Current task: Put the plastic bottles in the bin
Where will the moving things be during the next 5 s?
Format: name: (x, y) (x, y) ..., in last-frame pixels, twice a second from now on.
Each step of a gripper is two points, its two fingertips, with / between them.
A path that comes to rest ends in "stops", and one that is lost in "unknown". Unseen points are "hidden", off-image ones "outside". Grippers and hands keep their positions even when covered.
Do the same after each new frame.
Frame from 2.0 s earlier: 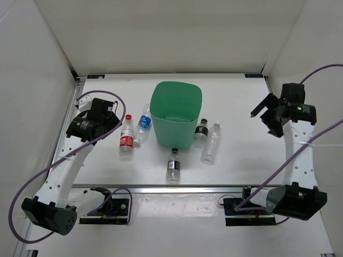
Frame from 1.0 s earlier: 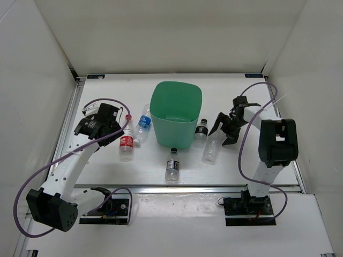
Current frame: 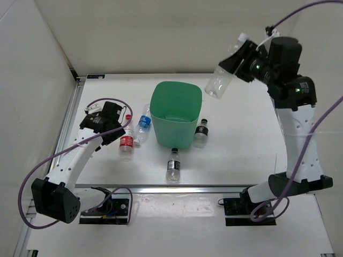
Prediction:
clear unlabeled bottle: (227, 67) (186, 93) hidden hidden hidden hidden hidden hidden hidden hidden hidden
small black-label bottle: (202, 133) (202, 133) (202, 133) (202, 133) (211, 126) (202, 93) (176, 106) (168, 119) stops
red-label bottle: (126, 138) (126, 138) (126, 138) (126, 138) (126, 138) (126, 138) (126, 138) (127, 137) (113, 64) (170, 67) (184, 85)
robot's left gripper: (100, 146)/(117, 136) (100, 144)/(117, 135) (100, 144)/(117, 135) (102, 144)/(119, 135) (101, 144)/(118, 136) (102, 147)/(119, 138) (107, 145)/(124, 137) (118, 146)/(132, 142) (119, 83)/(130, 75) (164, 80)/(179, 77) (133, 78)/(154, 73)
robot's right gripper: (220, 64)/(229, 69) (185, 78)/(202, 85) (218, 105)/(231, 118) (203, 120)/(215, 132) (206, 130)/(210, 133) (223, 61)/(227, 66) (197, 72)/(209, 85) (211, 66)/(223, 80) (213, 73)/(225, 87) (214, 79)/(227, 93) (221, 82)/(233, 96)

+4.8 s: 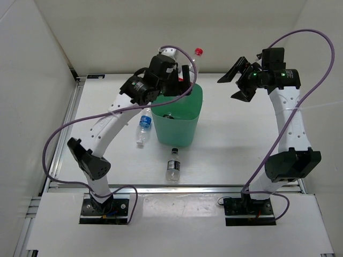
red-label bottle: (188, 74) (179, 95) (172, 113) (172, 113) (172, 113) (172, 113) (171, 113) (168, 113) (160, 111) (154, 110) (153, 109)
blue-label bottle: (145, 124) (145, 124) (145, 124) (142, 123) (134, 107) (166, 66) (180, 83) (184, 102) (177, 102) (171, 102) (170, 102)
small black-label bottle: (173, 165) (173, 165) (173, 165) (173, 165) (173, 165) (173, 165) (173, 165) (173, 165) (173, 165) (178, 164) (178, 148)
green bin: (176, 112) (176, 112) (176, 112) (176, 112) (176, 112) (176, 112) (176, 112) (175, 112) (168, 111) (162, 110) (161, 110)
robot's left gripper: (170, 88)/(190, 87) (106, 105)/(124, 95) (126, 125)/(140, 119) (137, 129)/(149, 122) (132, 115)/(138, 112) (164, 57)/(171, 56) (157, 76)/(176, 74) (83, 117)/(100, 102) (80, 141)/(97, 127) (81, 144)/(98, 131) (84, 140)/(100, 126)
robot's right gripper: (219, 81)/(231, 96) (221, 83)/(233, 98) (219, 84)/(231, 98) (218, 84)/(229, 98) (218, 84)/(230, 97) (216, 85)/(227, 99) (216, 98)/(227, 112) (195, 135)/(208, 143) (172, 169)/(190, 171) (171, 170)/(182, 172) (173, 131)/(184, 133)

